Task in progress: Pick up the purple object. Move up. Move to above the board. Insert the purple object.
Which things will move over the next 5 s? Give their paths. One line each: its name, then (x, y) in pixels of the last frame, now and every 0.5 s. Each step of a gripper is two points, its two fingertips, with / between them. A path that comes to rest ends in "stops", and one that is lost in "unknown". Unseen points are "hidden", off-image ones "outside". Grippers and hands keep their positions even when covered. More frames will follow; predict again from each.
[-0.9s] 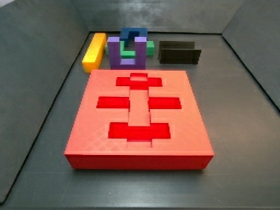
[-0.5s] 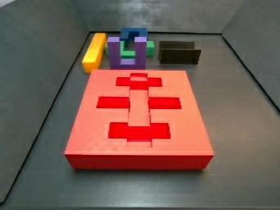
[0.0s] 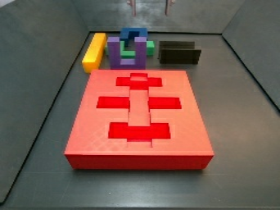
purple U-shaped block: (127, 54) (127, 54) (127, 54) (127, 54) (127, 54) (125, 53) (126, 53) (125, 51) (127, 47) (125, 19) (124, 3)
gripper: (165, 13)/(135, 14) (171, 22)/(139, 24) (161, 28)/(130, 28) (158, 36)/(127, 36) (155, 46)/(125, 45) (145, 48)/(131, 47) (146, 47)/(132, 46) (145, 45)/(132, 45) (147, 44)/(133, 44) (149, 17)/(134, 17) outside

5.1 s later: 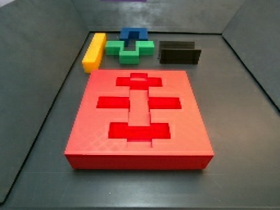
purple U-shaped block: (124, 0) (127, 0) (132, 17) (136, 33) (139, 56) (141, 82) (143, 95) (141, 104) (136, 110) (144, 111) (143, 115)
gripper: outside outside outside (178, 6)/(147, 5) (186, 38)/(153, 38) (182, 70)/(151, 71) (189, 85)/(160, 86) (175, 93)/(149, 94) (175, 100)/(148, 101) (184, 96)/(158, 96) (171, 98)/(145, 97)

